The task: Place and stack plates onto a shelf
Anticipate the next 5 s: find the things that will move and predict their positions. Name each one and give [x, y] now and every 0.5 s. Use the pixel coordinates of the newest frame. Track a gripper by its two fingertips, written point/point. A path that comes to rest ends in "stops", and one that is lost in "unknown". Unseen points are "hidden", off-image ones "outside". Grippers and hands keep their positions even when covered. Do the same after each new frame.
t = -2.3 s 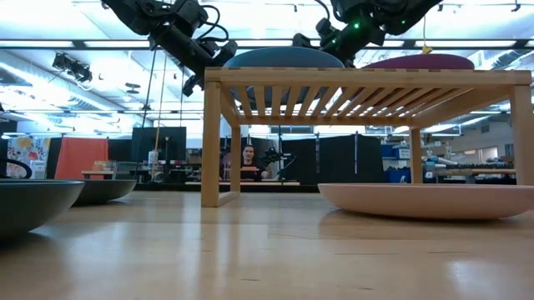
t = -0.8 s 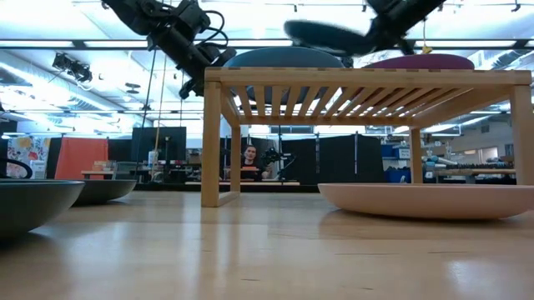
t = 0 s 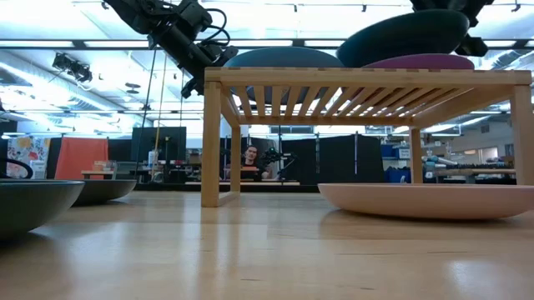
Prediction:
dark teal plate: [403, 42] [407, 53] [411, 61] stops
robot's left gripper: [230, 99]/[237, 93] [230, 98]/[237, 93] [230, 98]/[237, 93] [230, 98]/[237, 93] [230, 98]/[237, 93] [227, 103]/[234, 98] [207, 105]/[211, 103] [153, 102]/[151, 97] [93, 87]/[84, 77] [9, 129]/outside [17, 169]/outside
robot's right gripper: [419, 65]/[419, 66] [418, 71]/[419, 72] [417, 72]/[419, 74] [416, 71]/[420, 75] [414, 69]/[422, 76] [415, 70]/[423, 77] [423, 62]/[431, 70] [428, 46]/[434, 57] [441, 32]/[444, 45] [473, 12]/[472, 31] outside

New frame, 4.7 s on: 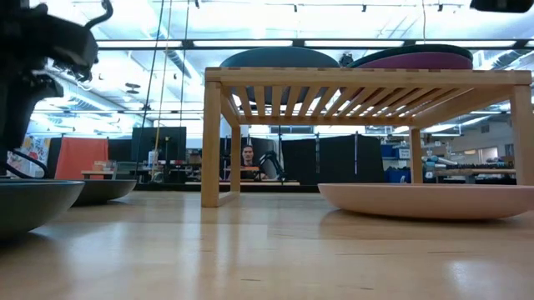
black plate: [80, 192] [80, 192] [80, 192] [80, 192] [79, 190] [74, 164] [75, 99] [115, 45] [178, 9] hidden hidden
robot's left gripper: [12, 150]/outside [18, 174]/outside [22, 185]/[2, 185] [19, 201]/outside [14, 202]/[8, 203] [28, 154]/[25, 154] [39, 58]/[39, 58] outside outside outside outside
robot's right gripper: outside/[477, 8] outside outside/[477, 3] outside outside outside outside outside outside outside outside

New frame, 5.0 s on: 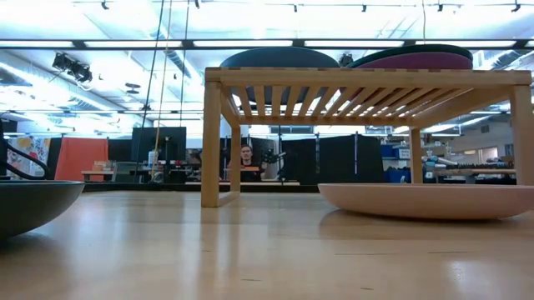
black plate: hidden hidden hidden [236, 5] [249, 16] [254, 20] [255, 19] [257, 16] [264, 14] [286, 13] [344, 2]
robot's left gripper: outside outside outside [213, 19]/[213, 19] [219, 31]/[218, 31] [219, 30]/[218, 31] [219, 30]/[219, 31] [222, 28]/[221, 30] [230, 24]/[222, 34] [242, 12]/[237, 24] [244, 16]/[238, 26]
robot's right gripper: outside outside outside outside outside [296, 3]/[307, 13] [292, 13]/[300, 20] [295, 19]/[295, 19] [300, 18]/[300, 19] [328, 17]/[328, 18] [369, 17]/[369, 17]

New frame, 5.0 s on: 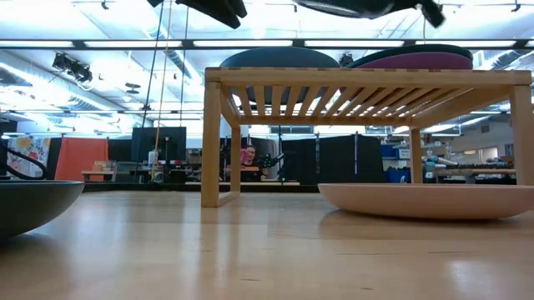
black plate: [344, 2] [398, 25] [402, 35] [406, 45] [407, 47] [404, 46] [405, 46] [412, 55] [413, 58] stops
robot's right gripper: [369, 17]/[369, 17] [424, 46]/[424, 46] [438, 58]/[439, 58] [437, 61]/[438, 61] [437, 61]/[438, 62] [433, 61]/[436, 62] [432, 61]/[437, 64] [429, 60]/[439, 65] [428, 59]/[439, 66] [426, 60]/[435, 65] [422, 59]/[430, 63]

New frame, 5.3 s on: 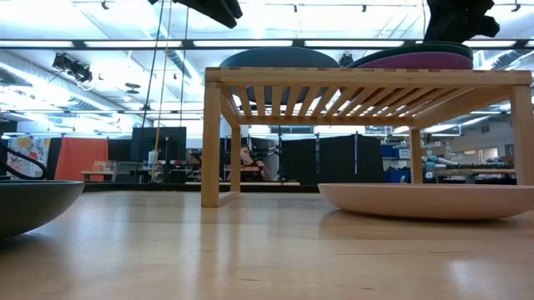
light pink plate: [432, 200] [432, 200] [432, 200] [432, 200] [432, 200] [432, 200] [432, 200] [432, 200] [432, 200] [438, 199] [444, 193]
robot's left gripper: [239, 16]/[234, 24] [184, 14]/[175, 15] [125, 20]/[106, 10] [113, 13]/[92, 0] [115, 13]/[95, 1] stops
robot's right gripper: [423, 54]/[430, 59] [431, 39]/[437, 48] [445, 27]/[450, 39] outside outside [501, 91]/[464, 98] [442, 163]/[422, 158] [459, 186]/[440, 179] [493, 202]/[470, 193] [493, 208]/[481, 203] [502, 208]/[499, 207]

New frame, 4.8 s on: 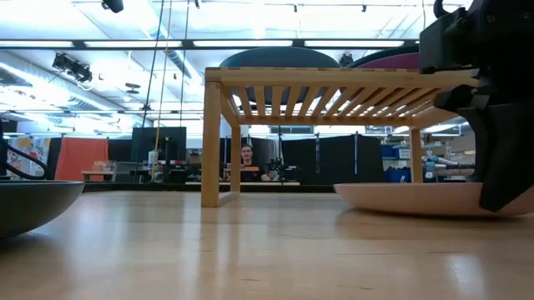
light pink plate: [446, 198] [442, 185] [411, 97] [327, 29] [249, 7] [240, 2] [239, 2] [239, 1] [239, 0] hidden hidden
robot's left gripper: [118, 11]/outside [118, 10]/outside [120, 6]/outside outside outside outside outside outside outside stops
robot's right gripper: [491, 205]/[490, 205] [515, 188]/[514, 188] [525, 58]/[524, 59] outside outside outside outside outside outside outside outside

